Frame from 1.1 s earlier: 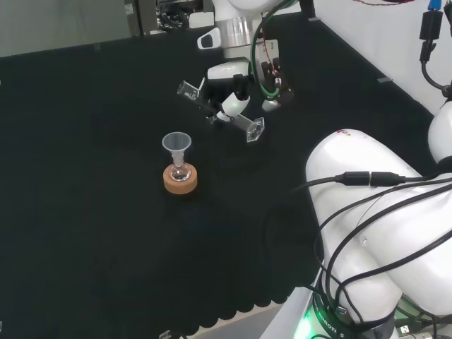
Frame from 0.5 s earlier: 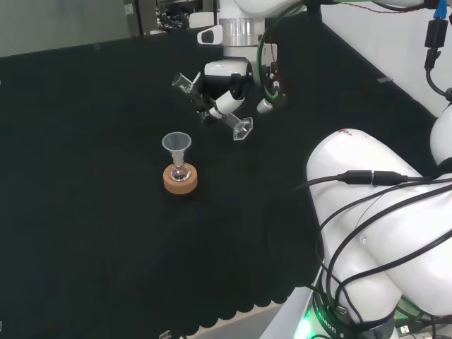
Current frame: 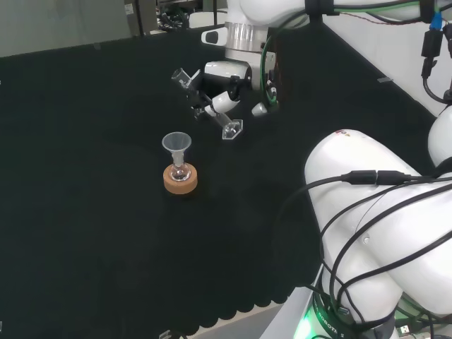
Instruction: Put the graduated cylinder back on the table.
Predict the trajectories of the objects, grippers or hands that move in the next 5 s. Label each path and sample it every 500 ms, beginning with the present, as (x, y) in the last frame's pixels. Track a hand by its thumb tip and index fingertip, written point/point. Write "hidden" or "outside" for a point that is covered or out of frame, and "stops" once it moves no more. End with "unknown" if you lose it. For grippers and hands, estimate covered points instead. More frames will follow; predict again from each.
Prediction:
clear glass graduated cylinder: (205, 102) (197, 102) (191, 103) (190, 106) (191, 108) (193, 109) (195, 110) (195, 111) (197, 112) (198, 112) (202, 112)
white and black robot hand: (195, 113)/(189, 94) (187, 112)/(182, 95) (180, 112)/(177, 96) (179, 115)/(176, 99) (180, 115)/(178, 101) (181, 116)/(180, 102) (183, 118)/(182, 103) (183, 119)/(183, 104) (186, 119)/(184, 105) (186, 119)/(181, 105) (191, 117)/(184, 102)

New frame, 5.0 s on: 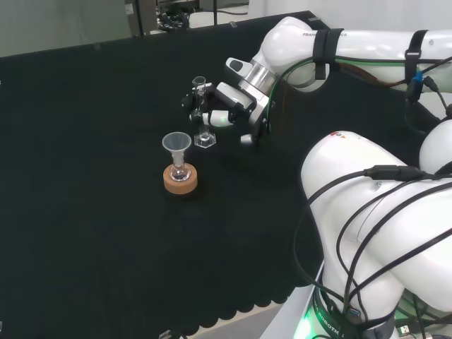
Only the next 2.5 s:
white and black robot hand: (191, 117)/(184, 102) (191, 116)/(184, 100) (194, 112)/(187, 90) (194, 110)/(188, 83) (202, 102)/(196, 70) (213, 91)/(208, 57)

